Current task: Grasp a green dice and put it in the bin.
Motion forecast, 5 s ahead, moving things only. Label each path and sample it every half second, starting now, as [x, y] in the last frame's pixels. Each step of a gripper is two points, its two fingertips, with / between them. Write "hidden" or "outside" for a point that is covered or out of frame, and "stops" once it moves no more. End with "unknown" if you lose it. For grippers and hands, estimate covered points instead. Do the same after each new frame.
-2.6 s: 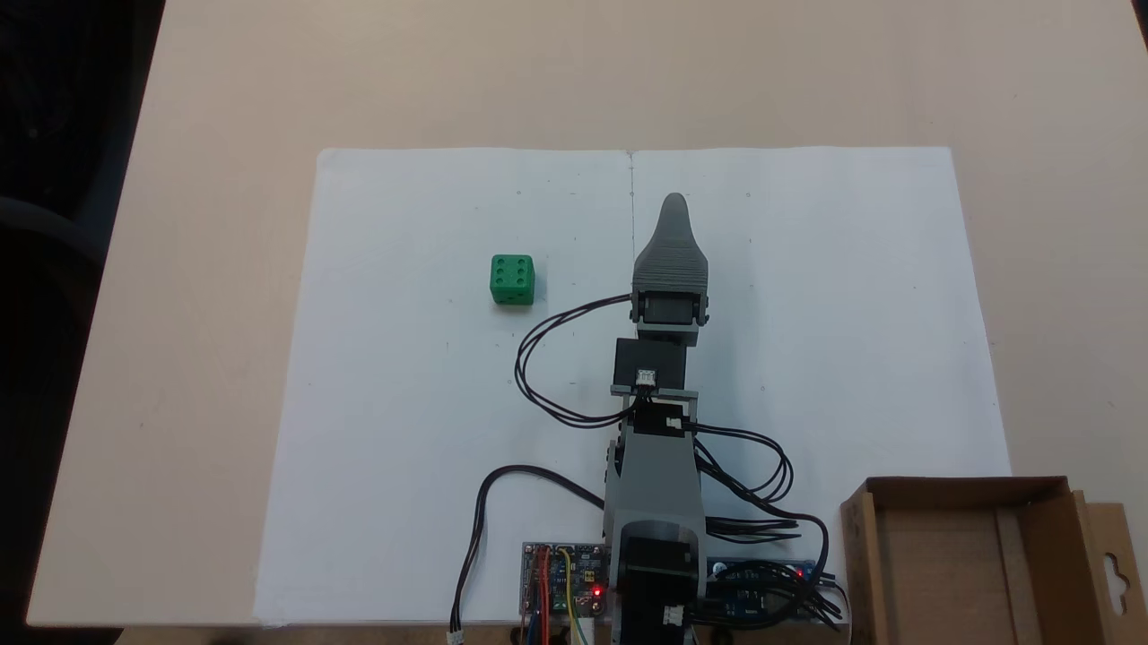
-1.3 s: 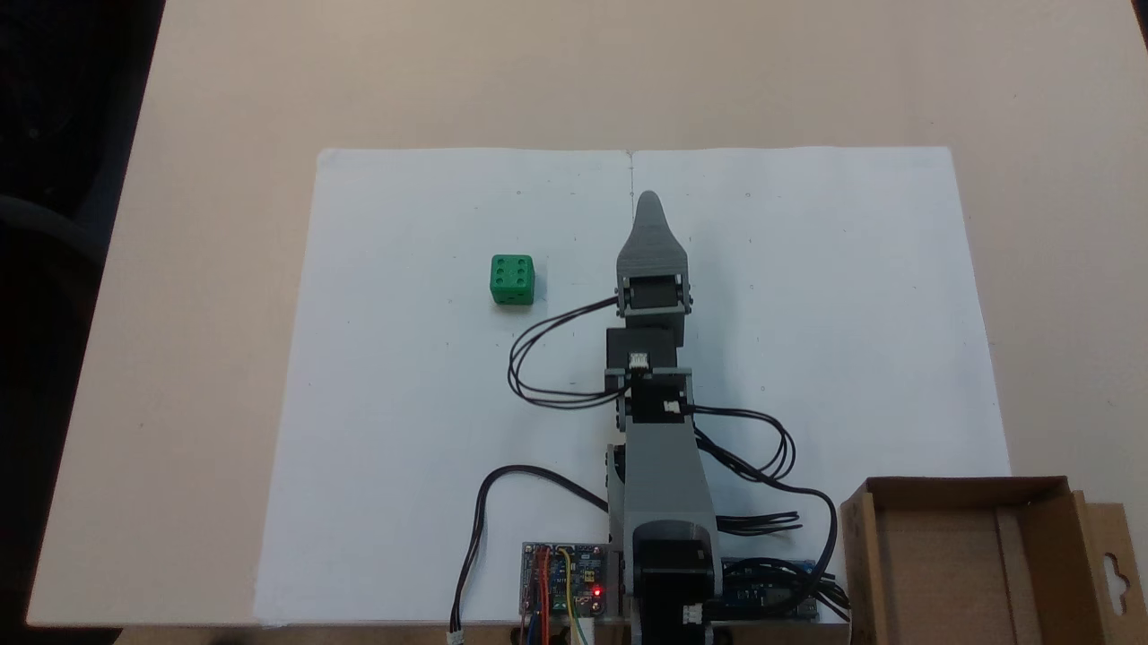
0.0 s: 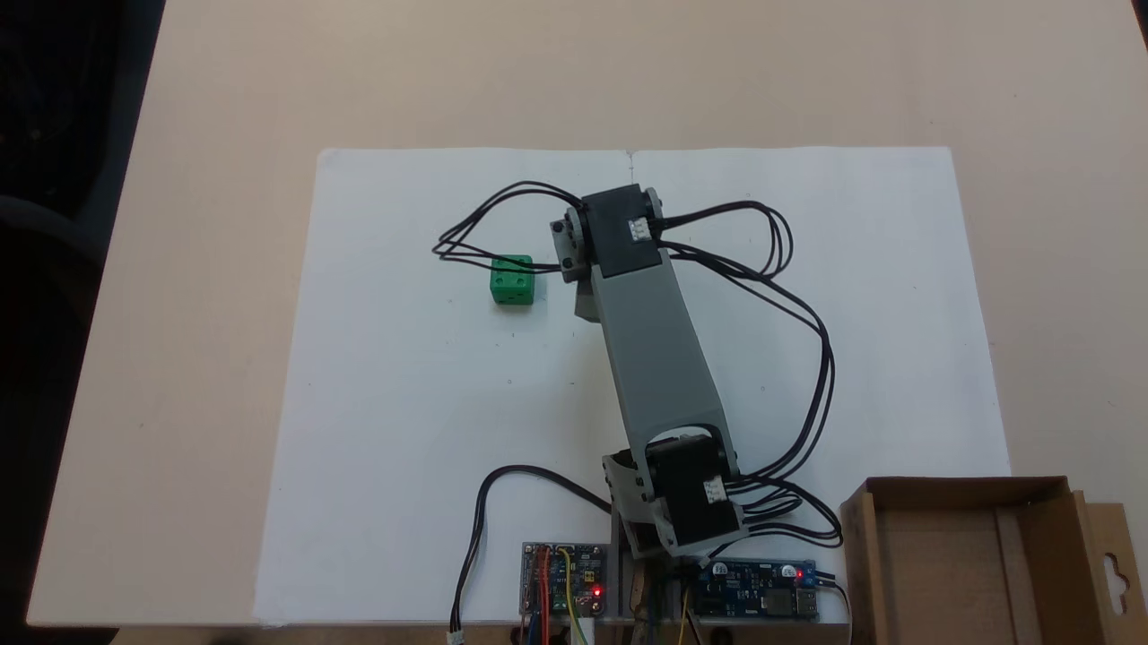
gripper: [601, 208]/[594, 272] [527, 208]/[525, 268] [499, 226]/[500, 282] [517, 225]/[509, 278] [510, 225]/[500, 278] [506, 233]/[498, 284] [503, 240]/[495, 290] [501, 247]/[494, 293] [503, 247]/[495, 293] [503, 259]/[497, 295] [506, 264]/[501, 290]

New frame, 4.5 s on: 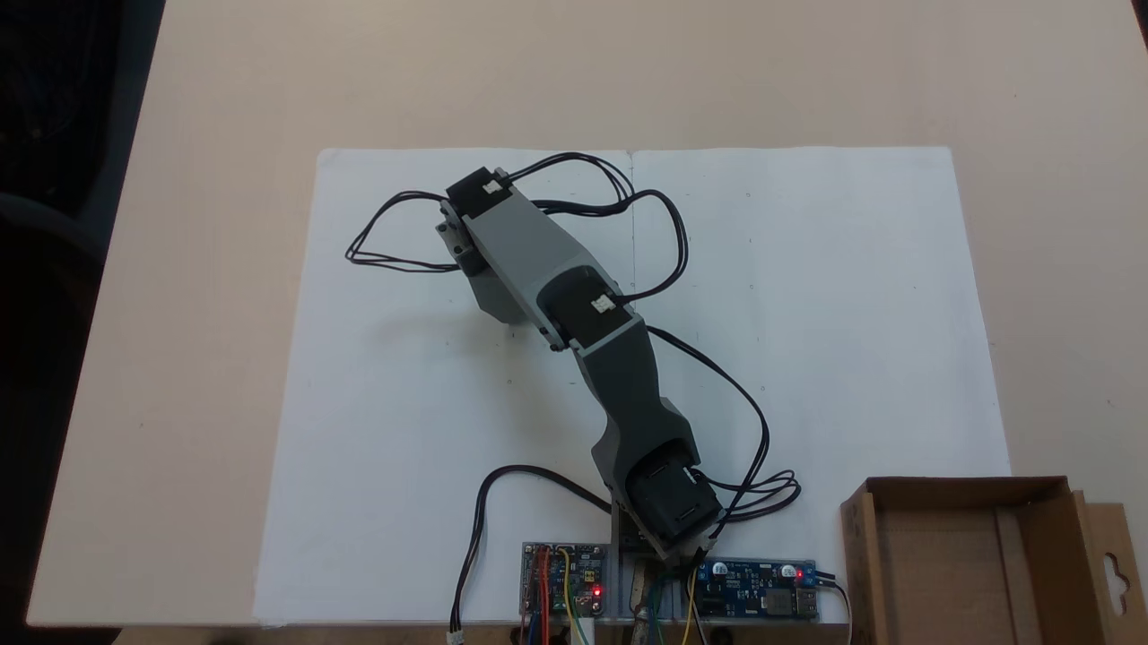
gripper: [503, 259]/[497, 295] [506, 264]/[501, 290] [640, 160]/[620, 187] [856, 180]/[824, 204] [1052, 327]/[1010, 346] [1097, 515]/[1049, 525] [1063, 555]/[1017, 565] [1101, 548]/[1024, 565] [1143, 322]/[1064, 358] [899, 50]/[856, 120] [663, 52]/[656, 126]

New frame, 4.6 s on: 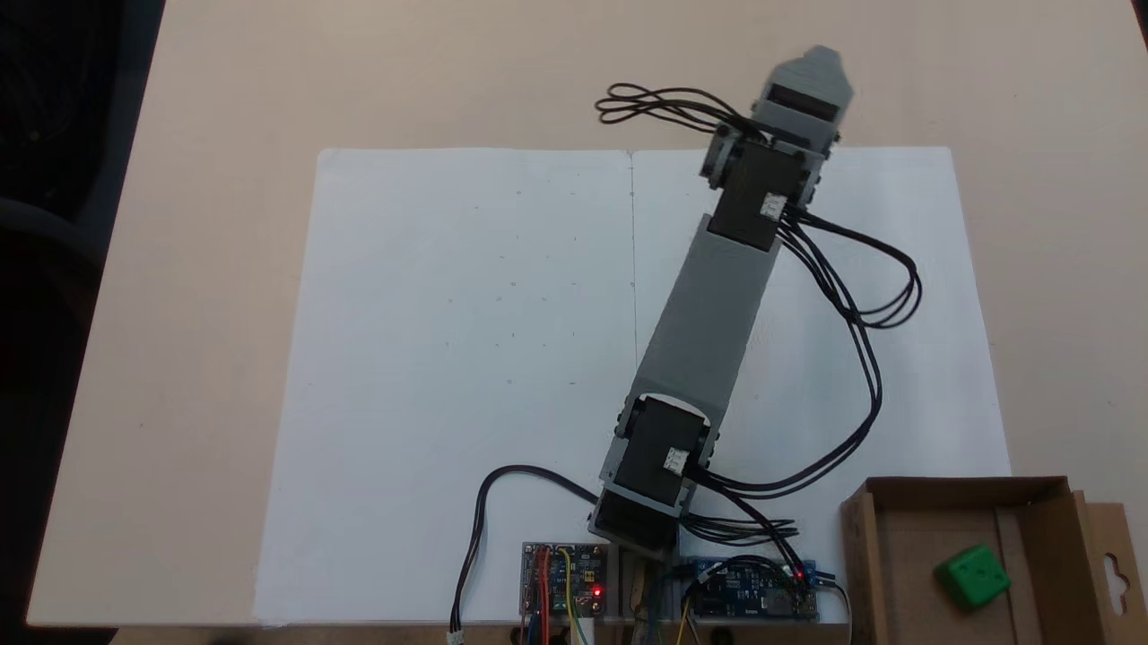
gripper: [837, 25]/[803, 99] [656, 68]/[649, 141] [653, 89]/[646, 165] [647, 118]/[640, 185] [645, 164]/[638, 221] [644, 190]/[640, 234] [649, 194]/[645, 214] stops

